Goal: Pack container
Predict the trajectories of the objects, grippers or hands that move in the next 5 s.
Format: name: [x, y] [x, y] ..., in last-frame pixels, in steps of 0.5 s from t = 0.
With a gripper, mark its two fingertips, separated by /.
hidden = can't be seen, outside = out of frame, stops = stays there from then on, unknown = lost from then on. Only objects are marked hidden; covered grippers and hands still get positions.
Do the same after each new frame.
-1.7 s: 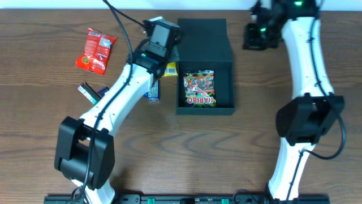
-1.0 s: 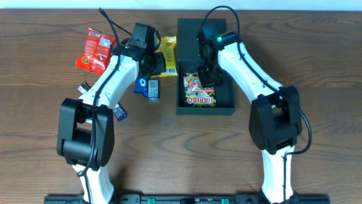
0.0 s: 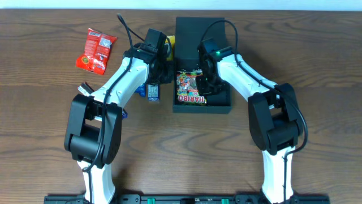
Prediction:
blue Oreo pack: [142, 78] [141, 77] [140, 77] [140, 77] [139, 77] [144, 73] [159, 65] [175, 56] [210, 64] [216, 81] [219, 86]
robot's left gripper: [172, 77]/[173, 77] [165, 74]/[166, 74] [134, 63]/[158, 66] [126, 67]/[147, 72] [131, 73]/[144, 77] [133, 74]/[142, 76] [130, 60]/[140, 61] [158, 50]/[169, 51] [211, 70]/[222, 71] [217, 86]/[227, 86] [219, 85]/[229, 86]
robot's right gripper: [207, 95]/[207, 95] [199, 83]/[215, 80] [206, 55]/[232, 51] [210, 55]/[237, 52] [210, 55]/[237, 52] [211, 55]/[237, 52] [213, 54]/[240, 51] [279, 34]/[308, 41] [301, 45]/[330, 55] [302, 49]/[334, 60] [302, 49]/[333, 61]

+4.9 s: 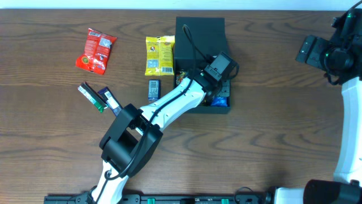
dark blue snack bar: [113, 104] [113, 104] [113, 104] [113, 104] [113, 104] [113, 104] [113, 104] [113, 103] [116, 101] [117, 100] [126, 73]
robot's left gripper: [218, 86]/[228, 86] [219, 87]/[232, 87] [217, 88]/[237, 89] [169, 60]/[189, 59] [103, 75]/[120, 65] [115, 108]/[128, 94] [110, 111]/[122, 96] [110, 110]/[123, 96] [114, 108]/[122, 100] [116, 106]/[121, 101] [121, 74]/[127, 71]
robot's right gripper: [302, 49]/[333, 61] [302, 49]/[333, 61] [302, 49]/[333, 61] [302, 47]/[334, 58] [308, 28]/[341, 40] [306, 18]/[337, 29] [302, 16]/[332, 27] [299, 18]/[329, 29] stops

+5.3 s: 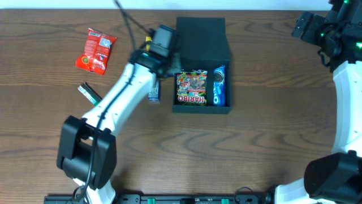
dark blue snack bar: [168, 60] [185, 71] [201, 82] [210, 88] stops
red snack bag: [96, 51] [96, 51] [96, 51] [96, 51] [96, 51] [96, 51] [97, 51] [97, 52] [99, 51] [119, 39] [139, 27]
robot's left gripper: [165, 60]/[172, 59] [205, 70]/[212, 71] [210, 82]/[217, 83] [206, 87]/[222, 88] [201, 62]/[223, 66] [106, 31]/[130, 24] [74, 37]/[101, 33] [81, 44]/[105, 44] [85, 52]/[109, 53] [94, 51]/[99, 51] [130, 26]/[134, 26]
robot's right gripper: [297, 20]/[327, 31] [294, 30]/[324, 40] [291, 37]/[321, 47] [291, 39]/[320, 49] [292, 36]/[322, 46] [295, 25]/[326, 34] [293, 27]/[323, 37] [285, 32]/[314, 43] [279, 33]/[308, 43] [280, 32]/[308, 42] [283, 30]/[312, 40]

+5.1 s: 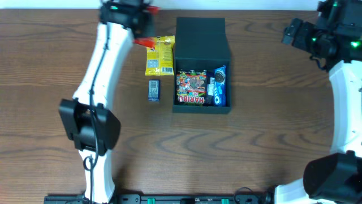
red snack bag: [141, 25] [191, 54] [194, 74] [194, 85] [192, 86] [191, 86] [191, 86] [191, 86] [196, 87] stops
robot's left gripper: [141, 28]/[146, 28] [196, 62]/[200, 61] [198, 81]/[202, 80] [192, 88]/[195, 88] [181, 82]/[206, 82] [108, 40]/[139, 26] [81, 49]/[110, 34] stops
robot's right gripper: [287, 29]/[315, 40] [308, 30]/[336, 44] [302, 41]/[330, 55] [300, 44]/[328, 58] [293, 47]/[320, 58] [239, 49]/[262, 51] [202, 83]/[202, 83] [197, 80]/[197, 80] [191, 93]/[191, 93] [211, 63]/[211, 63] [208, 93]/[208, 93]

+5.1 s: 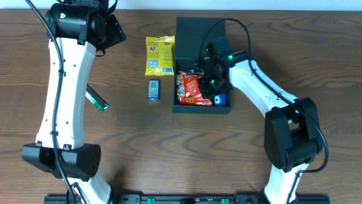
red snack bag: [195, 89] [190, 88] [188, 89] stops
robot's left gripper: [81, 48]/[111, 34] [81, 47]/[111, 34] [81, 47]/[111, 34] [82, 48]/[111, 34] [95, 62]/[122, 50] [95, 59]/[122, 48] [95, 56]/[122, 45] [95, 56]/[122, 44] [95, 56]/[122, 44] [95, 56]/[122, 44] [102, 47]/[127, 35]
robot's right gripper: [203, 95]/[203, 95] [197, 91]/[197, 91] [190, 92]/[190, 92] [193, 77]/[193, 77] [192, 92]/[192, 92] [192, 88]/[192, 88] [189, 82]/[189, 82] [189, 89]/[189, 89] [187, 91]/[187, 91] [185, 91]/[185, 91] [207, 36]/[228, 30]

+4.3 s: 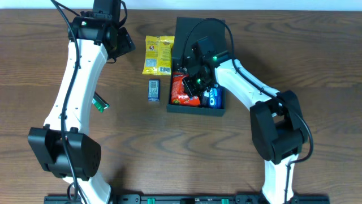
yellow snack bag: [158, 56] [158, 56] [158, 56] [158, 56] [158, 55] [155, 48] [158, 38] [203, 57] [211, 77] [212, 83] [213, 85]
robot's left gripper: [96, 56]/[122, 44] [96, 53]/[122, 41] [119, 40]/[143, 33] [135, 53]/[157, 50] [145, 55]/[158, 54] [151, 55]/[153, 54] [147, 31]/[150, 30] [199, 53]/[202, 53] [204, 75]/[207, 75] [210, 81]/[213, 81] [199, 78]/[216, 77]
robot's right gripper: [186, 93]/[186, 93] [181, 58]/[195, 52] [234, 17]/[259, 14] [242, 14]/[267, 14] [243, 14]/[265, 17] [244, 18]/[266, 21] [249, 18]/[272, 23] [280, 18]/[302, 26] [276, 32]/[298, 41] [275, 37]/[297, 46] [272, 42]/[291, 48]

